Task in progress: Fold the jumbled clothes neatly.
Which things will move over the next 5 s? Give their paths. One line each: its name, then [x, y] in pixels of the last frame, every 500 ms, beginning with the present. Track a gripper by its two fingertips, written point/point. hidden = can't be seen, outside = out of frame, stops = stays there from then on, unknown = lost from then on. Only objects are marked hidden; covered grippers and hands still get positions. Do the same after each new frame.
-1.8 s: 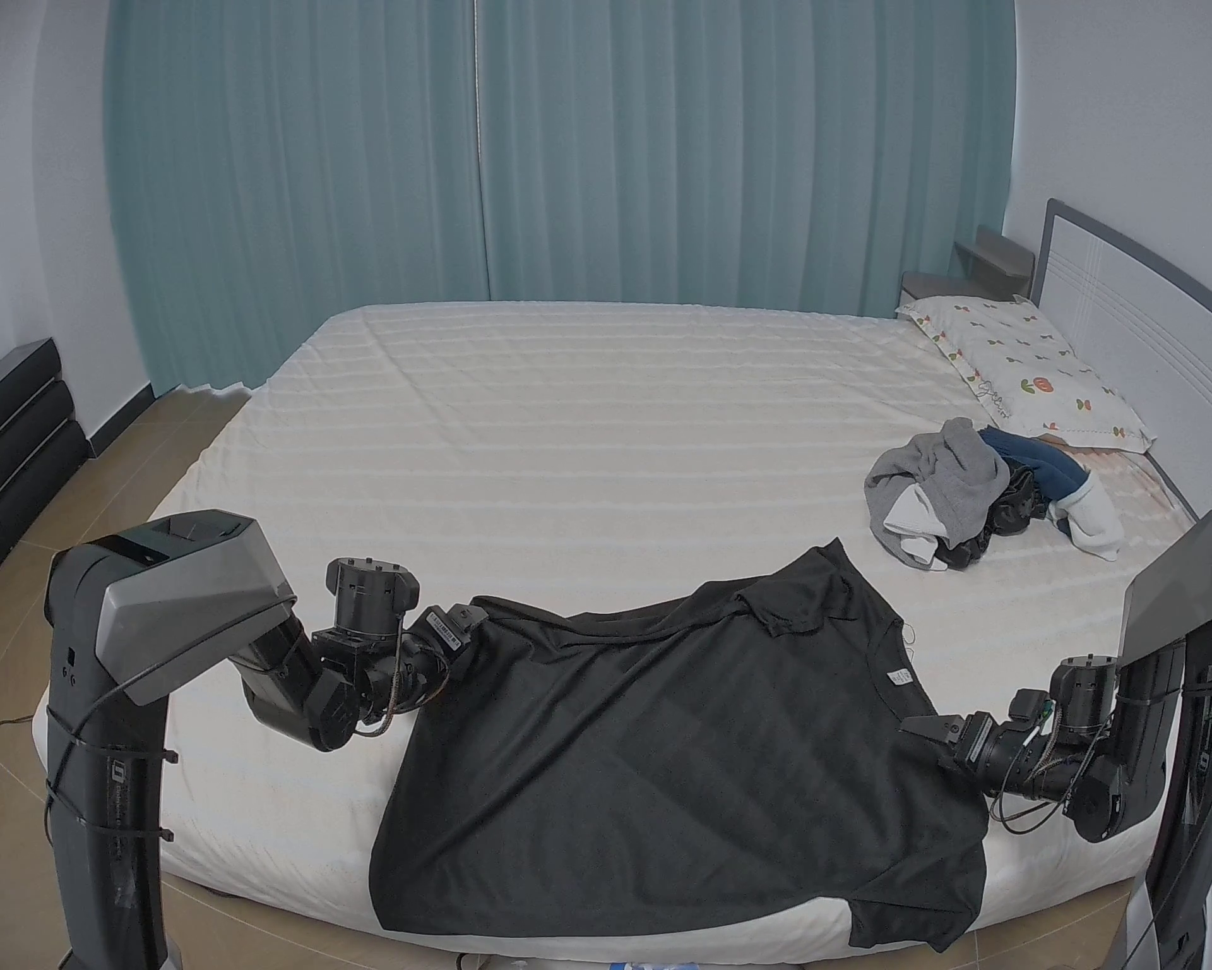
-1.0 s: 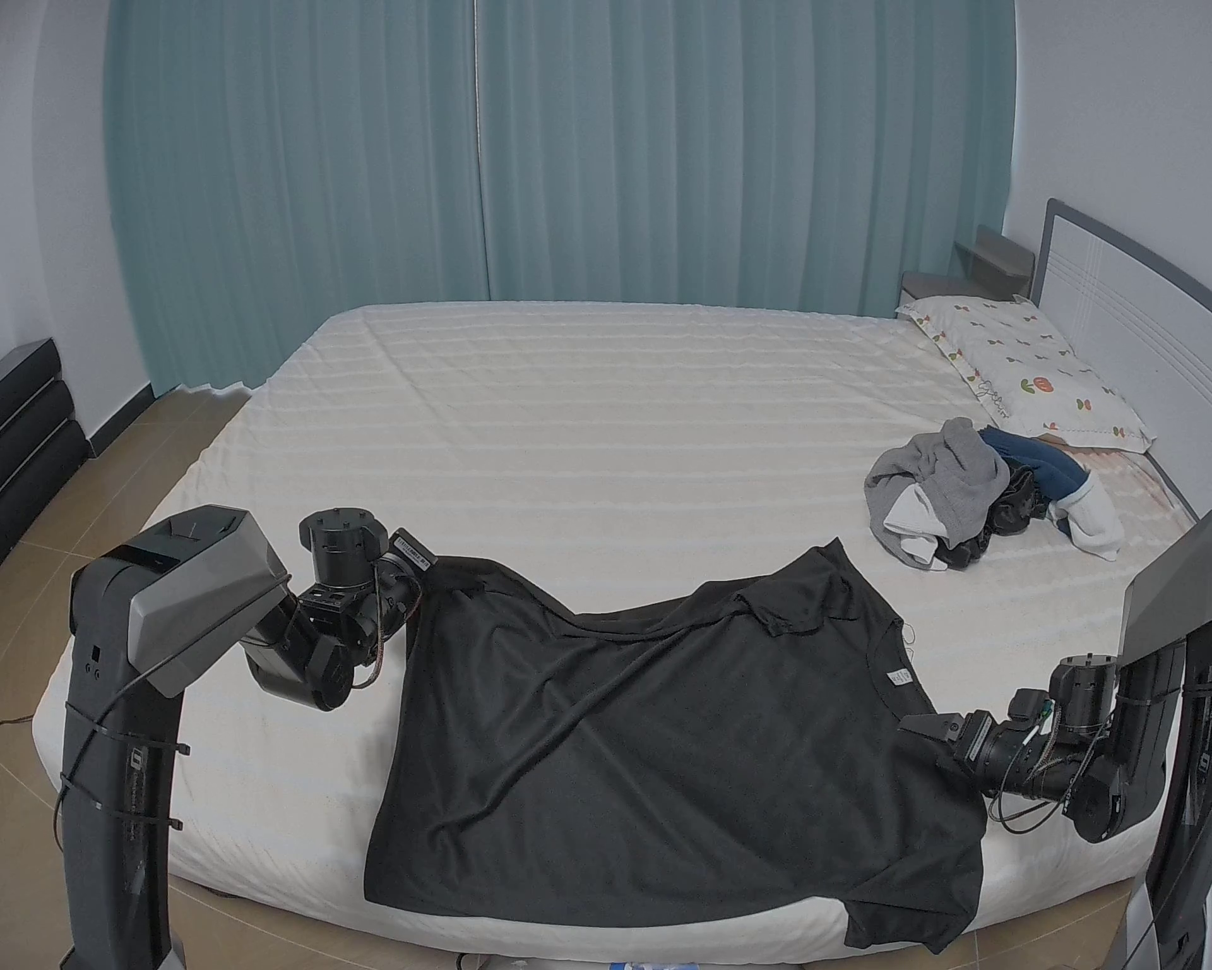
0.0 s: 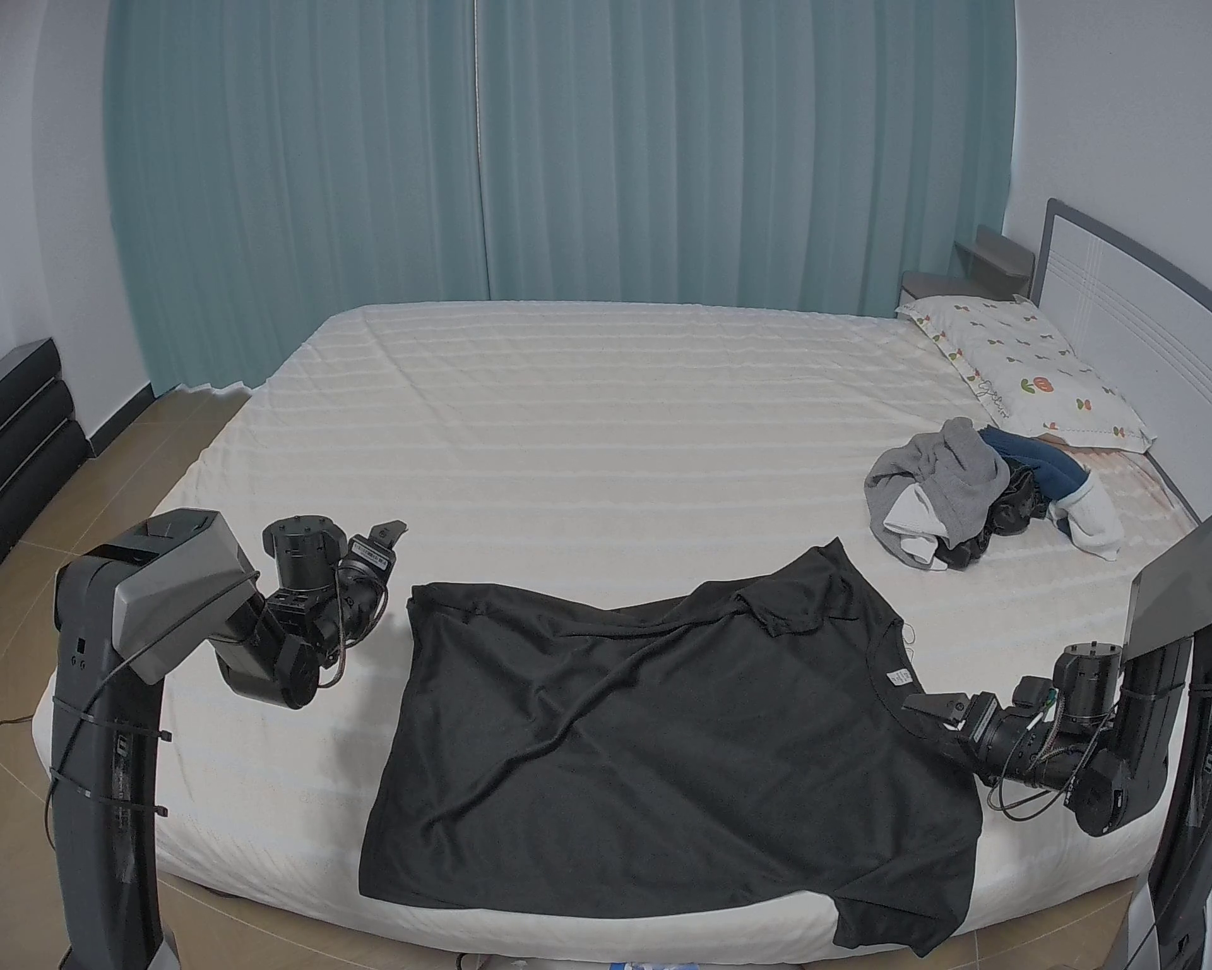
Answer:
robot's left gripper: [373, 592]/[398, 527] [374, 613]/[397, 544] [383, 627]/[408, 558] [381, 624]/[403, 556] [378, 626]/[398, 557] [378, 625]/[397, 556] [378, 626]/[398, 556] [378, 626]/[398, 557] [378, 626]/[398, 557] [382, 614]/[406, 548] [418, 592]/[456, 534]
robot's right gripper: [911, 695]/[942, 740] [900, 634]/[936, 686] [819, 579]/[864, 632] [768, 570]/[816, 619] [766, 448]/[800, 503] [778, 486]/[817, 535] [832, 498]/[872, 543] [830, 535]/[872, 575] [875, 544]/[877, 547] [891, 543]/[893, 545] [891, 552]/[893, 555]

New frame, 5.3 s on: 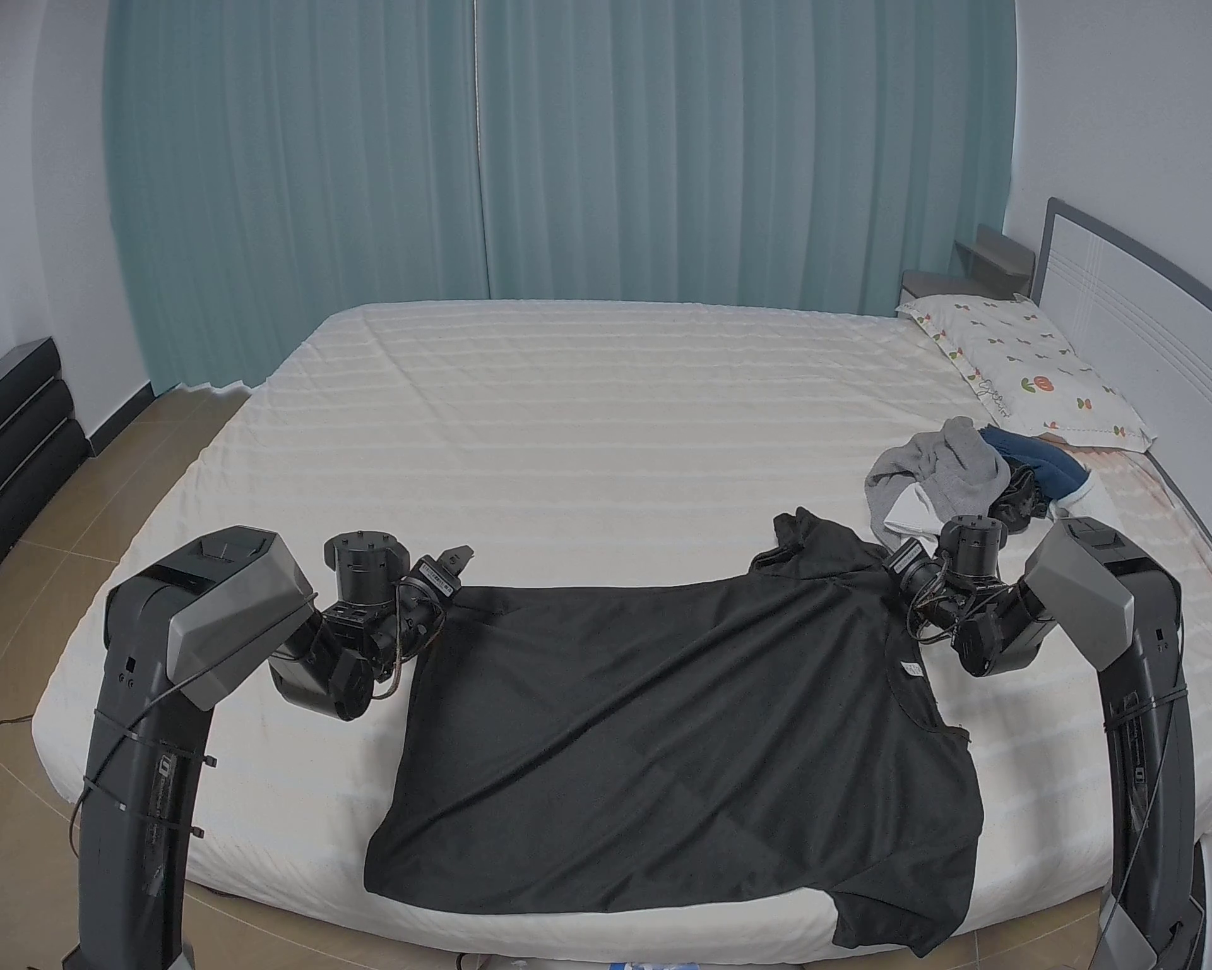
robot's left gripper: [424, 604]/[466, 551] [433, 604]/[464, 571] [419, 560]/[421, 558] [418, 561]/[421, 558] [408, 549]/[410, 546] [400, 545]/[402, 542] [400, 549]/[404, 543] [384, 575]/[416, 520] [363, 557]/[387, 495] [403, 563]/[414, 495] [376, 586]/[395, 518]
robot's right gripper: [893, 555]/[895, 558] [893, 552]/[895, 554] [900, 538]/[901, 541] [905, 519]/[907, 521] [896, 527]/[898, 529] [895, 503]/[897, 506] [887, 513]/[893, 522] [883, 502]/[914, 546] [889, 487]/[923, 534] [871, 516]/[906, 563] [861, 532]/[898, 576]

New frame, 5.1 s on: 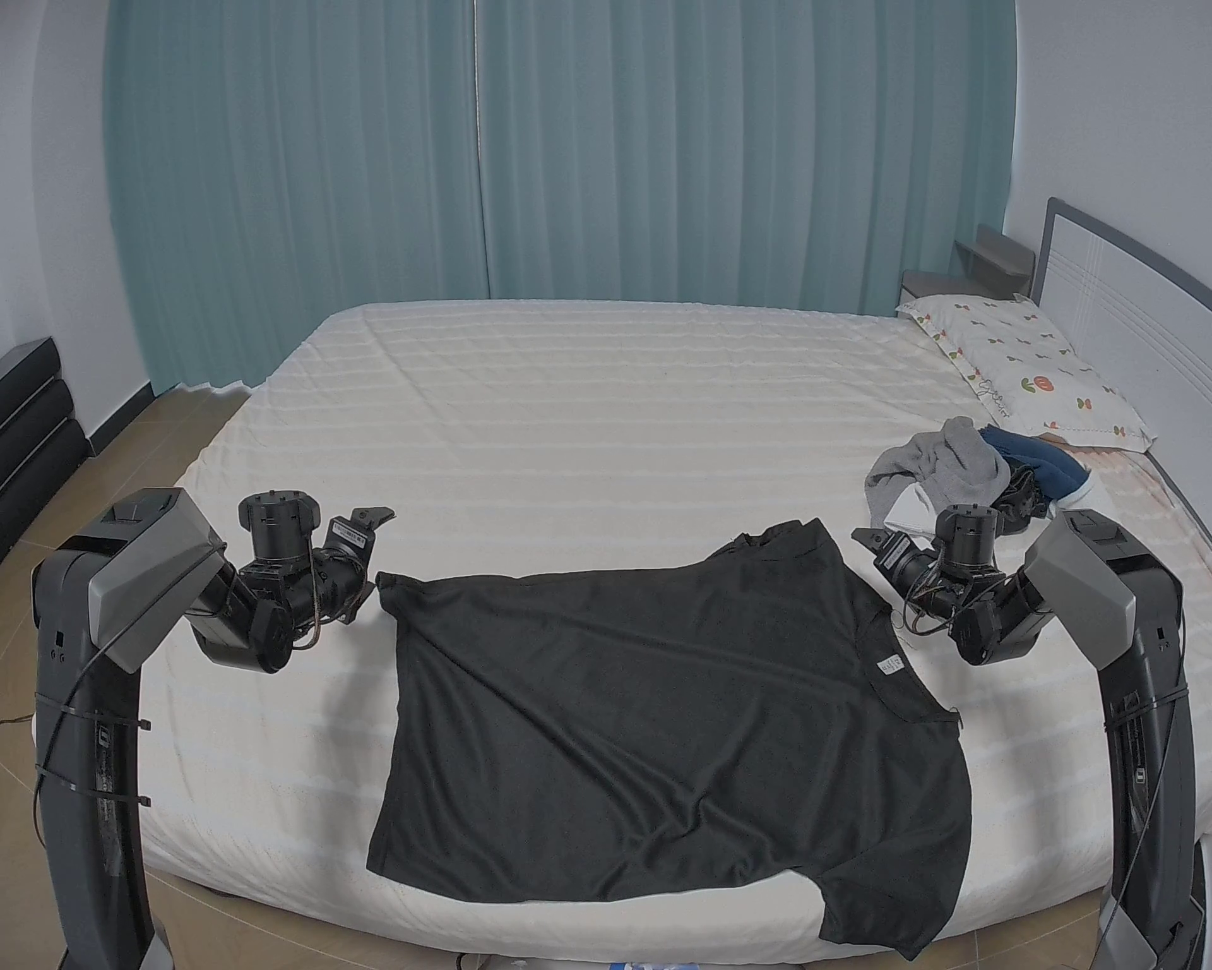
black T-shirt: [674, 731] [674, 731] [674, 731] [676, 729] [682, 728] [688, 726] [689, 726] [689, 726] [688, 701] [686, 676] [683, 651]
robot's left gripper: [372, 582]/[390, 514] [367, 583]/[384, 515] [367, 585]/[384, 517] [367, 585]/[384, 517] [368, 585]/[385, 517] [368, 586]/[385, 518] [368, 586]/[385, 518] [368, 588]/[385, 520] [387, 596]/[408, 526] [384, 695]/[417, 627] [377, 741]/[433, 693]
robot's right gripper: [860, 527]/[897, 571] [830, 528]/[875, 561] [804, 525]/[852, 553] [855, 539]/[858, 540] [883, 530]/[885, 532] [893, 527]/[896, 528] [874, 508]/[915, 539] [885, 541]/[930, 581] [919, 611]/[959, 661] [930, 664]/[960, 718] [912, 686]/[944, 737]

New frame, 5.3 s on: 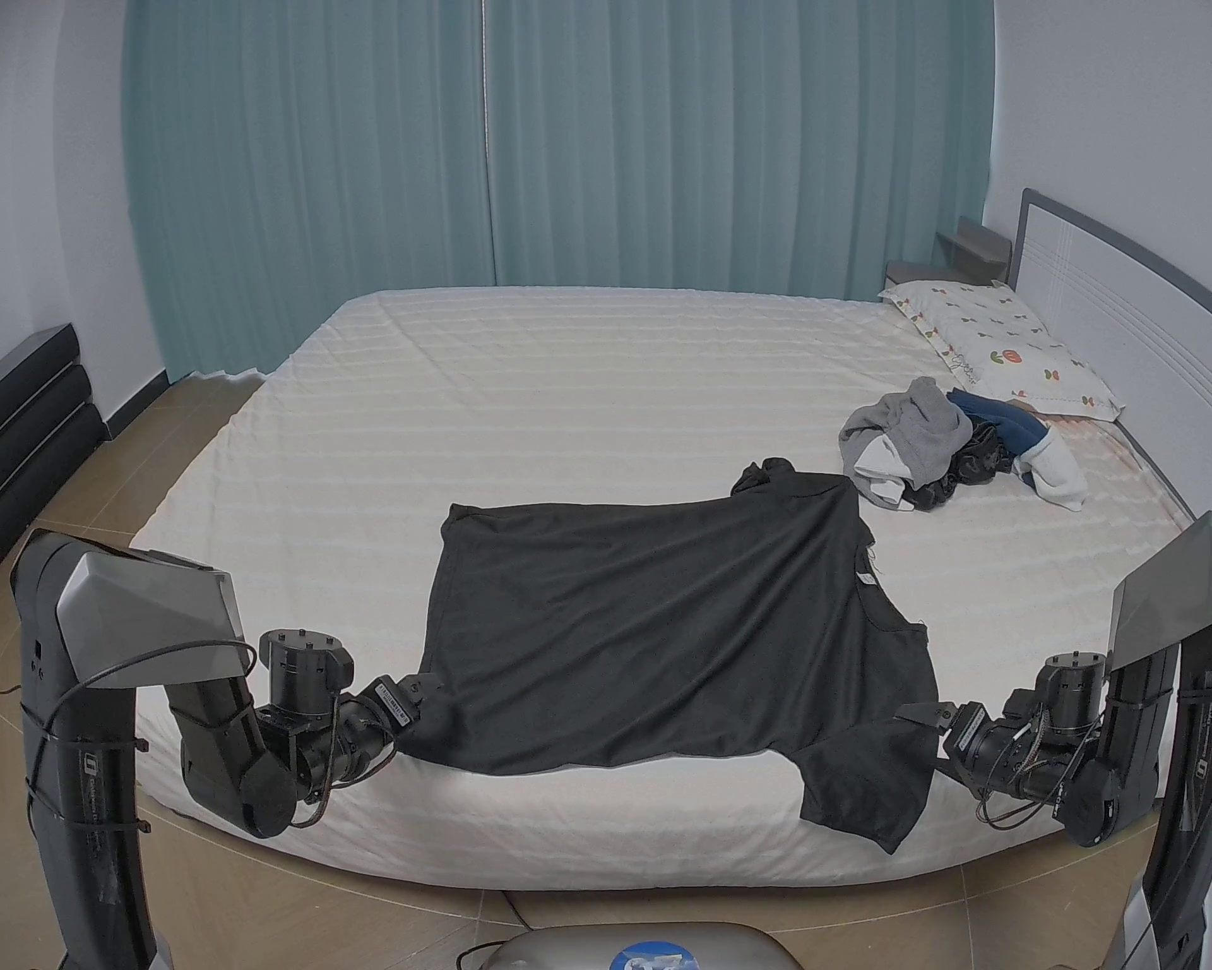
robot's left gripper: [381, 726]/[437, 680] [398, 733]/[401, 731] [372, 737]/[375, 734] [375, 735]/[379, 732] [376, 735]/[379, 732] [369, 755]/[372, 753] [355, 779]/[358, 777] [336, 805]/[401, 775] [339, 791]/[402, 753] stops
robot's right gripper: [903, 704]/[937, 753] [905, 708]/[939, 756] [903, 720]/[939, 766] [890, 736]/[930, 775] [917, 773]/[919, 775] [923, 812]/[926, 813] [922, 819]/[925, 820] [897, 799]/[948, 821] [929, 698]/[964, 745] [923, 713]/[938, 733] [936, 740]/[938, 742]

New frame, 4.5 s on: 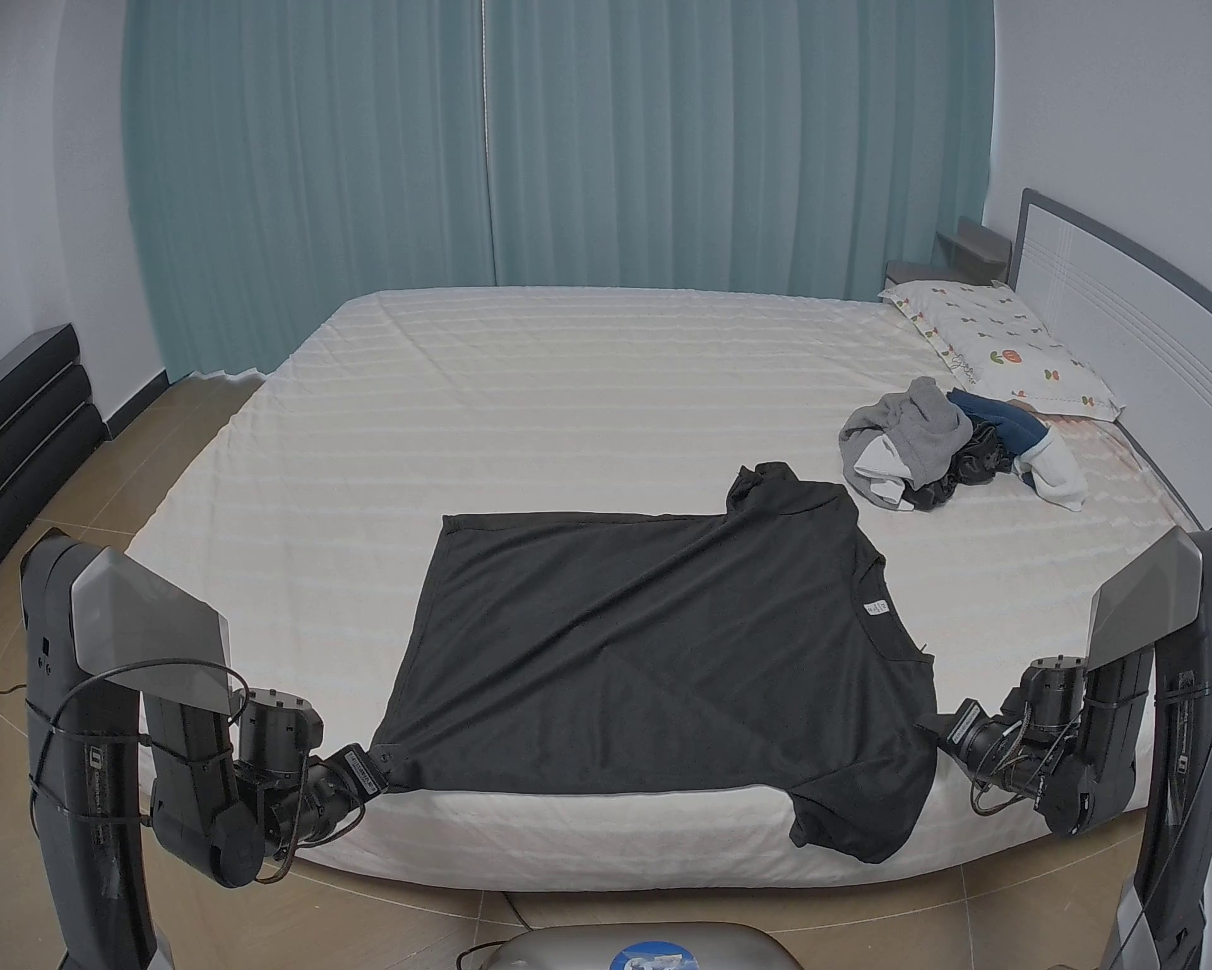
robot's left gripper: [341, 789]/[403, 751] [342, 787]/[404, 748] [337, 796]/[395, 753] [331, 815]/[390, 773] stops
robot's right gripper: [923, 713]/[938, 733] [936, 740]/[938, 742] [946, 757]/[948, 759] [951, 774]/[954, 776] [938, 734]/[977, 781] [969, 663]/[991, 725] [933, 606]/[962, 662] [888, 588]/[922, 636] [900, 620]/[905, 628] [921, 611]/[923, 614] [939, 606]/[941, 609]

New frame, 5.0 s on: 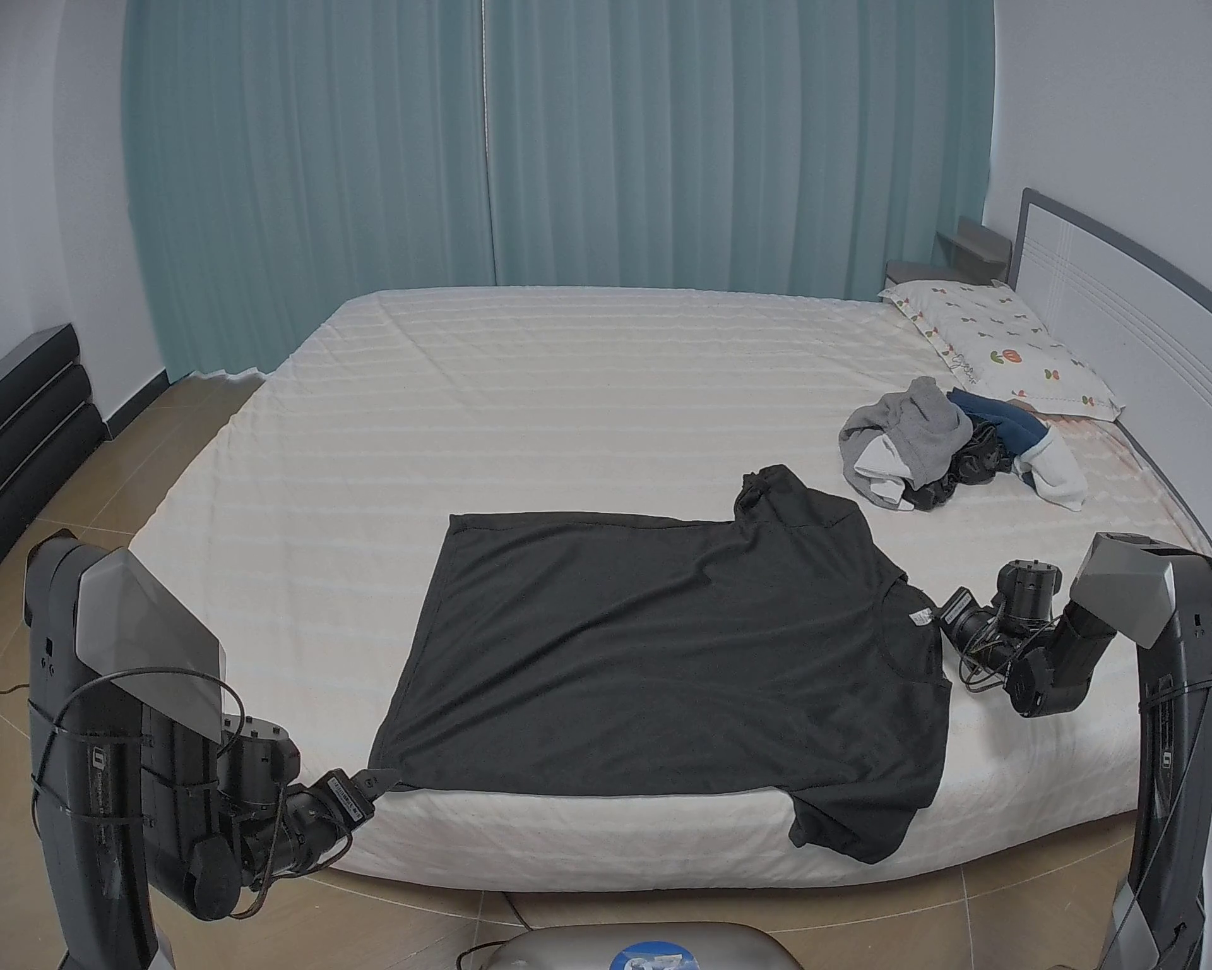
robot's left gripper: [338, 820]/[395, 777] [338, 820]/[395, 777] [342, 800]/[396, 754] [350, 740]/[401, 692] [346, 734]/[388, 678] stops
robot's right gripper: [939, 606]/[941, 609] [942, 605]/[944, 608] [935, 567]/[968, 618] [925, 664]/[966, 709] [907, 706]/[952, 741] [931, 667]/[933, 670] [919, 629]/[921, 631] [907, 631]/[943, 673] [904, 682]/[941, 716] [892, 736]/[935, 753] [879, 736]/[921, 752]

